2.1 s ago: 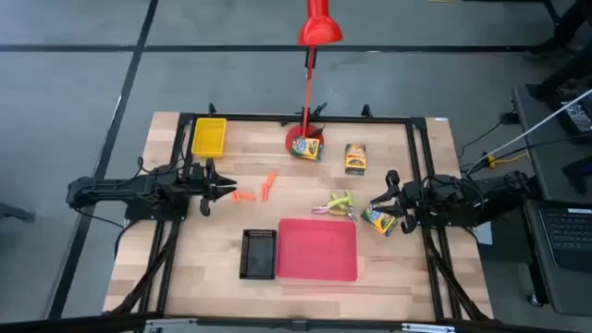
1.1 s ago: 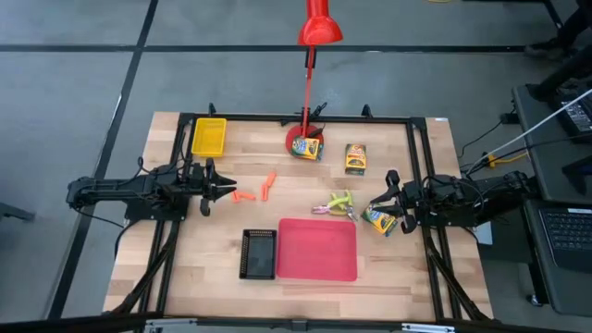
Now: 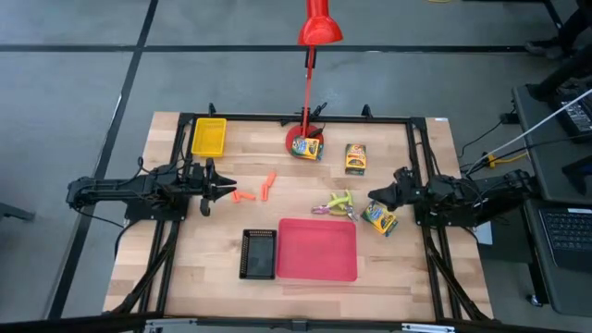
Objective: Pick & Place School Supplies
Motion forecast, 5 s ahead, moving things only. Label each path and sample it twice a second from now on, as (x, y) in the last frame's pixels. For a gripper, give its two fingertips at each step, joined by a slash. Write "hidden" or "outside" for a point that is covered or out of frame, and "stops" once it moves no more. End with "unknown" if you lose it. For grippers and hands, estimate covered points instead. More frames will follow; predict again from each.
robot's left gripper: (237, 184)/(237, 189) (237, 179)/(237, 185) (233, 184)/(233, 190) (200, 137)/(197, 139) (198, 129)/(197, 130) (199, 151)/(195, 154) (219, 144)/(215, 150) (242, 139)/(247, 143) (247, 173)/(259, 179) (260, 188)/(273, 192) (261, 189)/(273, 192)
robot's right gripper: (369, 192)/(368, 194) (408, 147)/(403, 147) (409, 145)/(404, 142) (418, 144)/(411, 138) (413, 141)/(407, 135) (411, 138)/(406, 132) (410, 137)/(406, 131) (400, 143)/(396, 137) (399, 140)/(395, 135) (405, 140)/(400, 135) (411, 138)/(406, 133)

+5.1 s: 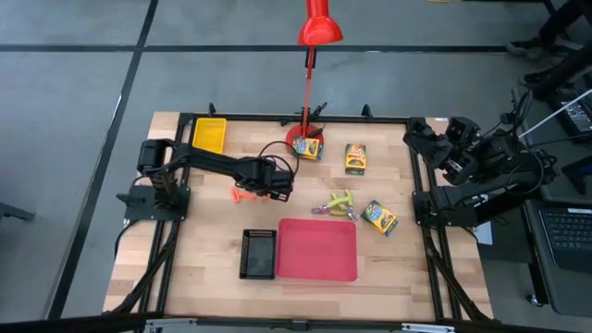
robot's left gripper: (263, 187)/(275, 191) (290, 159)/(300, 164) (264, 150)/(275, 152) (271, 155)/(281, 158) (267, 150)/(277, 153) stops
robot's right gripper: (411, 139)/(406, 134) (372, 160)/(372, 158) (362, 172)/(366, 172) (341, 174)/(344, 175) (336, 175)/(338, 177) (321, 172)/(324, 173) (319, 165)/(322, 167) (324, 160)/(327, 161) (321, 158)/(324, 160) stops

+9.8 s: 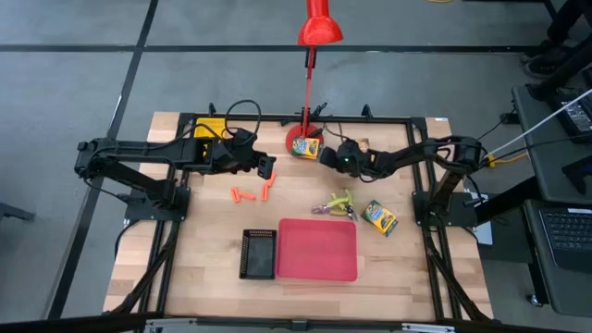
crayon box: (307, 147) (307, 147) (307, 147) (307, 147) (307, 147) (307, 147) (303, 153) (297, 167) (309, 175) (328, 188) (338, 214)
robot's left gripper: (267, 155)/(276, 159) (267, 155)/(276, 159) (267, 155)/(276, 159) (267, 156)/(276, 160) (267, 155)/(276, 160) (268, 157)/(277, 161) (268, 157)/(277, 162) (270, 155)/(278, 159) (273, 153)/(281, 158) (280, 158)/(287, 164) (285, 163)/(291, 170)
robot's right gripper: (325, 158)/(328, 160) (323, 155)/(326, 157) (323, 154)/(326, 156) (321, 155)/(324, 157) (319, 156)/(323, 158) (317, 158)/(321, 160) (317, 158)/(319, 158) (313, 165)/(314, 165) (309, 187)/(309, 187) (333, 190)/(333, 190) (342, 220)/(342, 220)

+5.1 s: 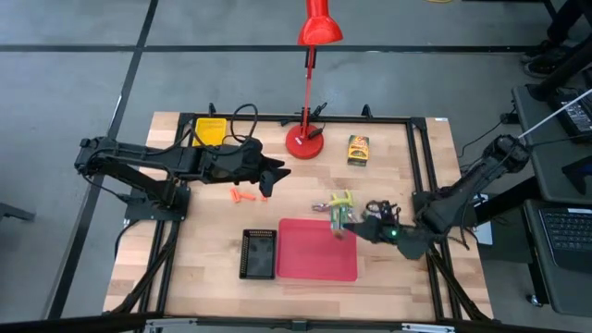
crayon box: (339, 219) (339, 233) (343, 235) (346, 236) (349, 236) stops
crayon box: (379, 217) (379, 217) (379, 217) (379, 217) (379, 217) (379, 217) (379, 217) (379, 217) (379, 217) (376, 213) (372, 205)
robot's right gripper: (344, 226)/(344, 226) (345, 239)/(345, 239) (348, 239)/(348, 239) (351, 241)/(351, 241) (353, 242)/(355, 242) (362, 240)/(363, 240) (375, 214)/(377, 214) (384, 220)/(386, 220) (395, 239)/(398, 238) (393, 231)/(395, 231) (383, 215)/(385, 215)

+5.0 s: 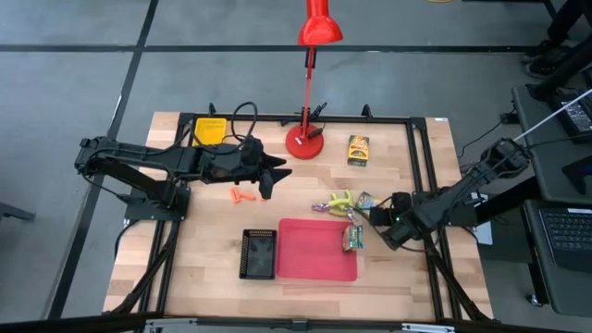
crayon box: (372, 205) (362, 201) (356, 199) (353, 197) (353, 197) (352, 197) (352, 196) (343, 195) (335, 193) stops
green-handled pliers: (345, 205) (338, 204) (332, 203) (330, 203) (330, 203) (330, 203) (330, 203) (322, 205) (315, 207) stops
robot's left gripper: (286, 162)/(292, 170) (285, 162)/(291, 171) (285, 162)/(291, 171) (285, 162)/(291, 171) (283, 164)/(289, 173) (279, 167)/(285, 175) (280, 167)/(286, 175) (280, 167)/(286, 176) (287, 179)/(293, 186) (303, 185)/(308, 192) (303, 186)/(309, 193)
robot's right gripper: (383, 215)/(385, 215) (375, 205)/(376, 205) (365, 198)/(367, 198) (357, 185)/(358, 185) (359, 184)/(361, 184) (382, 198)/(384, 198) (367, 198)/(369, 198) (357, 196)/(358, 197) (347, 194)/(348, 194) (343, 192)/(344, 193) (354, 193)/(356, 193)

